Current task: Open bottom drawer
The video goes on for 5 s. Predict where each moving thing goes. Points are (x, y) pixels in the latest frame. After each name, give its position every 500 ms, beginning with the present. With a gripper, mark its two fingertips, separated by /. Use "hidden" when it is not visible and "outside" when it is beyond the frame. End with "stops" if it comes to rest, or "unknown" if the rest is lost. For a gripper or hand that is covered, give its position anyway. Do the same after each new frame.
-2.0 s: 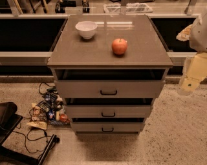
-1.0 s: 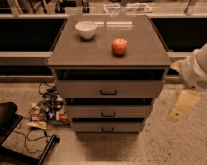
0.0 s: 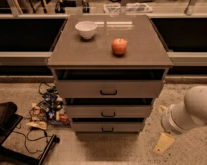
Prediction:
robot gripper with yellow fingers: (159, 107)/(157, 152) (157, 110)/(154, 154) (148, 118)/(144, 158) (139, 123)/(136, 158) (132, 124)/(129, 156) (129, 123)/(125, 155) (127, 121)/(124, 151) (126, 119)/(125, 148) (126, 119)/(126, 147) (125, 121)/(127, 148) (125, 122)/(128, 148)

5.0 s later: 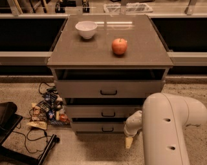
gray drawer with black handle: (107, 125) (107, 125) (107, 125) (107, 125) (107, 125) (107, 125) (107, 126) (107, 129) stops
robot gripper with yellow fingers: (125, 122)/(128, 148) (124, 121)/(127, 147) (124, 120)/(127, 146) (124, 119)/(127, 145) (125, 119)/(128, 143) (127, 121)/(129, 139) (128, 124)/(129, 135) (129, 129)/(130, 136) (129, 130)/(130, 137) (129, 129)/(130, 140) (128, 126)/(129, 147)

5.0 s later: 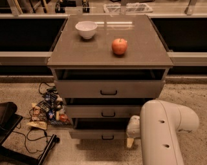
gray drawer with black handle: (107, 129) (107, 130) (107, 131) (107, 133) (107, 136) (107, 138) (107, 138) (107, 139) (107, 141) stops
robot gripper with yellow fingers: (128, 126)/(129, 147) (130, 131)/(132, 150) (131, 136)/(133, 147) (131, 138)/(133, 149) (132, 143)/(132, 158) (132, 144)/(131, 160) (132, 144)/(132, 162) (133, 146)/(133, 163) (134, 149)/(134, 164) (134, 151)/(135, 164) (135, 152)/(136, 164)

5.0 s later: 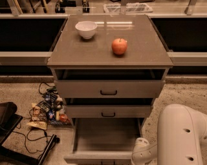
gray drawer with black handle: (107, 141) (107, 141) (107, 144) (107, 144) (107, 146) (107, 147) stops
robot gripper with yellow fingers: (135, 152)/(136, 164) (135, 153)/(137, 164) (137, 159)/(138, 164) (137, 160)/(138, 164) (137, 162)/(137, 164) (137, 164)/(137, 164) (136, 164)/(136, 164) (136, 164)/(136, 164) (136, 164)/(136, 164) (138, 164)/(139, 164) (143, 162)/(145, 164)

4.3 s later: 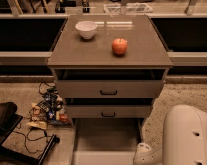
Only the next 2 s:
robot gripper with yellow fingers: (136, 164)/(136, 164) (141, 163)/(143, 164) (147, 161)/(149, 164) (153, 160)/(156, 164) (160, 160)/(164, 164)

